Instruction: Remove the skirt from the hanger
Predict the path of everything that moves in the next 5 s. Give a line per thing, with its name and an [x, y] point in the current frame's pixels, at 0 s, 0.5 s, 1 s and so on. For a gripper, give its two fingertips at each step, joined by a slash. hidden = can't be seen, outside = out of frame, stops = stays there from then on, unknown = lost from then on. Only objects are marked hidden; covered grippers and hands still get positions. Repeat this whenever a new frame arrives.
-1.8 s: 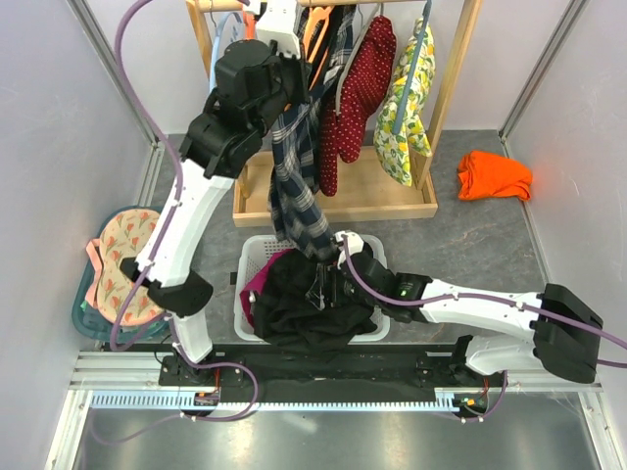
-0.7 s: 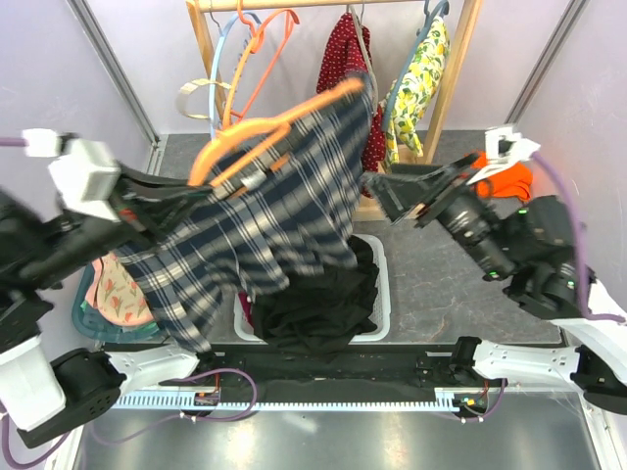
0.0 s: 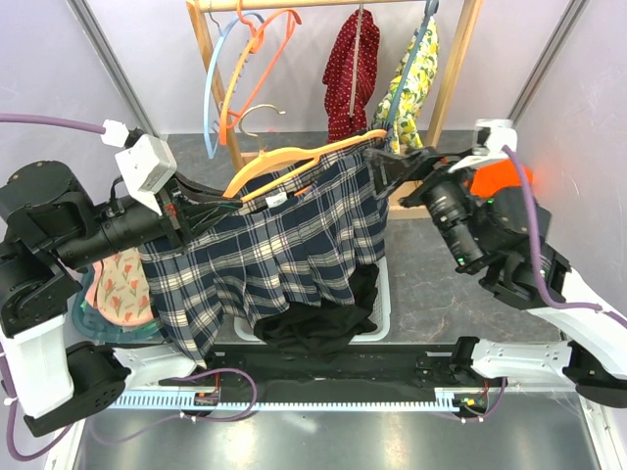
navy plaid skirt: [265, 247] [265, 247] [265, 246] [264, 246] [262, 246] [260, 248] [257, 252] [271, 258] [282, 266] [318, 242] [385, 227]
light orange hanger with metal hook: [286, 174] [286, 175] [283, 175] [284, 176] [281, 178] [276, 180] [273, 187] [290, 166] [281, 105] [282, 76] [253, 63]
robot's left gripper: [243, 199]/[243, 199] [243, 199]/[243, 199] [238, 201]/[238, 201] [238, 203]/[238, 203] [242, 206]/[242, 206] [232, 204]/[232, 204] [225, 211]/[225, 211] [228, 207]/[228, 207] [226, 198]/[226, 198] [278, 103]/[278, 103] [245, 90]/[245, 90]
robot's right gripper: [369, 149]/[406, 148] [386, 127]/[424, 134] [384, 103]/[418, 115] [389, 108]/[395, 110] [397, 100]/[397, 100] [368, 196]/[400, 196] [344, 198]/[370, 177] [361, 197]/[361, 197] [350, 233]/[350, 233] [400, 166]/[400, 166] [387, 163]/[387, 163]

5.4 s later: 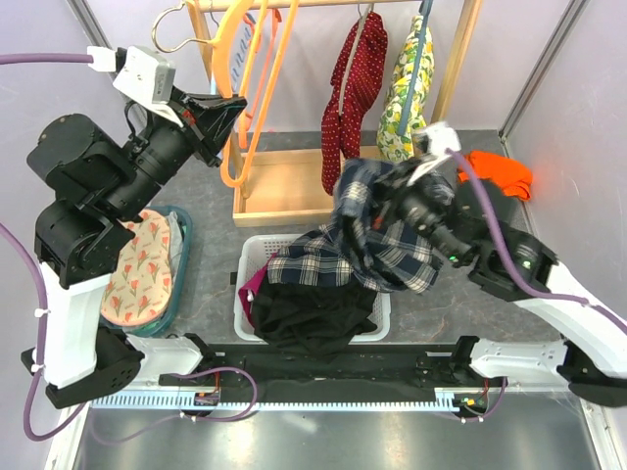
navy plaid skirt: [362, 235] [330, 272] [325, 289] stops
light orange hanger with metal hook: [250, 73] [261, 79] [271, 86] [275, 90] [282, 132] [274, 175] [274, 206] [261, 215] [246, 210] [236, 166] [258, 115]
robot's left gripper: [244, 97]/[244, 97] [254, 109]/[254, 109] [259, 114]/[259, 114] [262, 115]/[262, 115] [262, 161]/[262, 161] [249, 209]/[249, 209] [253, 223]/[253, 223] [243, 224]/[243, 224] [236, 211]/[236, 211] [199, 171]/[199, 171] [259, 113]/[259, 113]
robot's right gripper: [346, 182]/[346, 182] [260, 258]/[260, 258] [307, 254]/[307, 254] [306, 279]/[307, 279] [307, 264]/[339, 260] [329, 192]/[362, 187] [346, 131]/[346, 131] [329, 144]/[329, 144] [335, 153]/[339, 152] [376, 151]/[415, 152] [366, 165]/[405, 165]

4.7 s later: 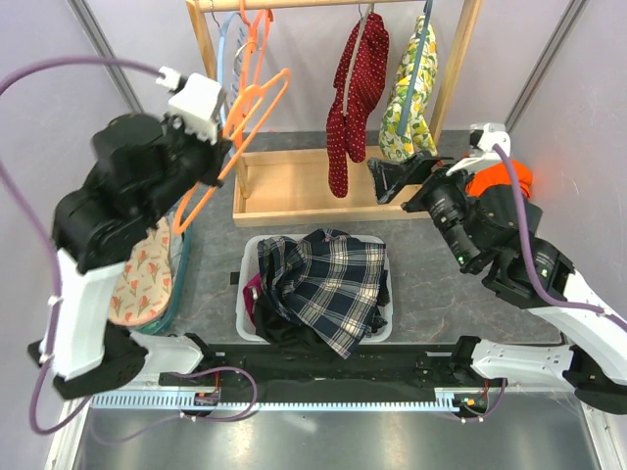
light orange hanger with metal hook: [231, 147] [274, 95] [281, 73] [291, 68] [292, 75] stops
robot's left gripper: [229, 141]/[229, 141] [276, 86]/[276, 86] [280, 67]/[280, 67] [292, 63]/[292, 63] [294, 76]/[294, 76] [267, 70]/[310, 76] [321, 62]/[366, 77] [338, 69]/[369, 79] [340, 65]/[342, 66] [344, 69]/[355, 73] [347, 71]/[348, 71]
robot's right gripper: [372, 159]/[411, 159] [364, 173]/[403, 172] [363, 186]/[402, 184] [360, 192]/[398, 190] [366, 193]/[403, 192] [366, 196]/[403, 195] [364, 204]/[400, 203] [367, 207]/[404, 207] [373, 205]/[409, 206] stops

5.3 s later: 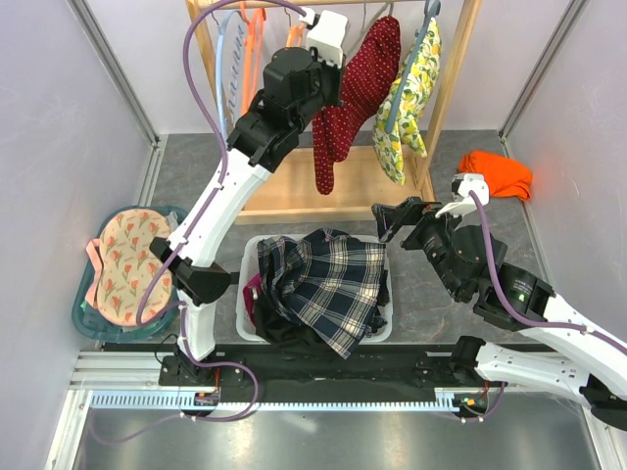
red polka-dot skirt: [353, 97] [313, 113] [299, 122] [309, 150] [313, 165] [351, 161] [461, 187] [503, 260] [386, 218] [337, 231] [314, 231]
grey hanger: [355, 53] [312, 60] [293, 68] [309, 90] [316, 101] [322, 96] [326, 72] [319, 61] [328, 44] [328, 37] [325, 44]
robot's left gripper: [343, 68]/[343, 69] [286, 79]/[286, 79] [258, 101]/[258, 101] [258, 132]/[258, 132] [263, 136]/[263, 137] [282, 134]/[282, 134] [293, 90]/[294, 90] [295, 80]/[295, 80] [317, 59]/[317, 59] [318, 49]/[319, 49] [313, 58]/[313, 58]
robot's right gripper: [375, 205]/[411, 205] [354, 205]/[389, 204] [348, 205]/[379, 203] [314, 192]/[333, 191] [312, 182]/[319, 181] [350, 156]/[350, 156] [602, 174]/[602, 174] [442, 169]/[442, 169] [369, 176]/[369, 176] [320, 191]/[320, 191] [289, 196]/[289, 196]

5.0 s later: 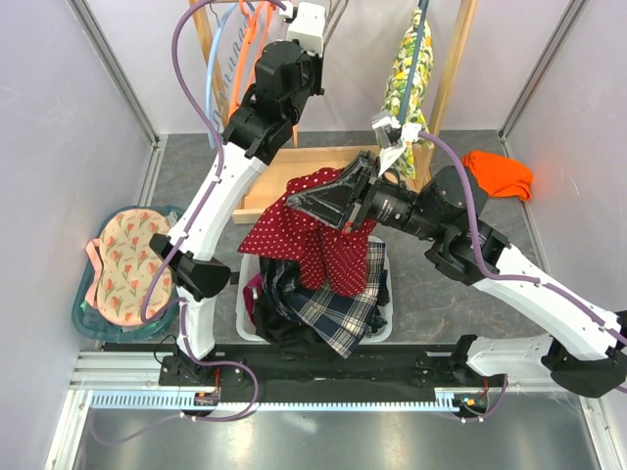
red polka-dot skirt: [313, 231] [307, 238] [297, 264] [285, 284] [288, 285] [290, 286] [299, 283] [301, 280] stops
grey hanger: [325, 44] [328, 53] [322, 57] [327, 57] [320, 57] [320, 57] [326, 57] [321, 56] [319, 56] [322, 56] [328, 57]
robot's left gripper: [313, 58]/[313, 58] [301, 65]/[318, 68] [262, 67]/[307, 76] [284, 112]/[322, 130] [282, 229]/[294, 243] [289, 284]/[293, 290] [285, 279]/[300, 305] [286, 221]/[309, 254] [271, 201]/[297, 237] stops
robot's right gripper: [289, 196]/[289, 196] [291, 219]/[291, 219] [311, 285]/[311, 285] [297, 316]/[297, 316] [304, 310]/[314, 309] [308, 302]/[338, 296] [349, 216]/[388, 211] [413, 86]/[464, 96] [427, 50]/[468, 63] [394, 59]/[427, 69] [411, 73]/[414, 73]

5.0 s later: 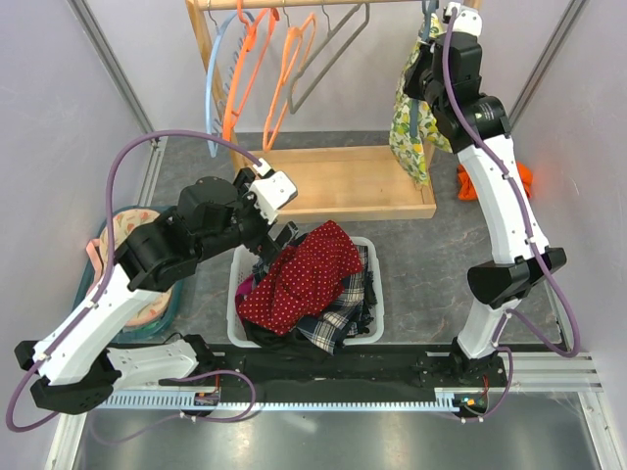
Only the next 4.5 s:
lemon print skirt: [418, 103] [431, 94] [392, 150] [395, 165] [392, 177] [388, 184] [386, 177] [388, 185] [367, 177] [241, 270]
teal hanger: [422, 67] [433, 54] [405, 111] [418, 123] [413, 136] [407, 143] [406, 136] [406, 135] [418, 140] [428, 164]
robot's left gripper: [266, 202]/[294, 236] [264, 203]/[292, 235] [262, 200]/[291, 232] [299, 185]/[327, 214] [355, 199]/[365, 226] [356, 195]/[371, 219] [332, 193]/[357, 209] [356, 204]/[357, 207] [333, 187]/[333, 187] [235, 207]/[235, 207]
robot's right gripper: [410, 73]/[413, 73] [419, 58]/[422, 59] [389, 111]/[391, 111] [429, 169]/[430, 168] [425, 184]/[426, 183] [420, 184]/[421, 183] [423, 182]/[423, 181] [425, 185]/[425, 184] [427, 177]/[428, 176] [420, 175]/[422, 175]

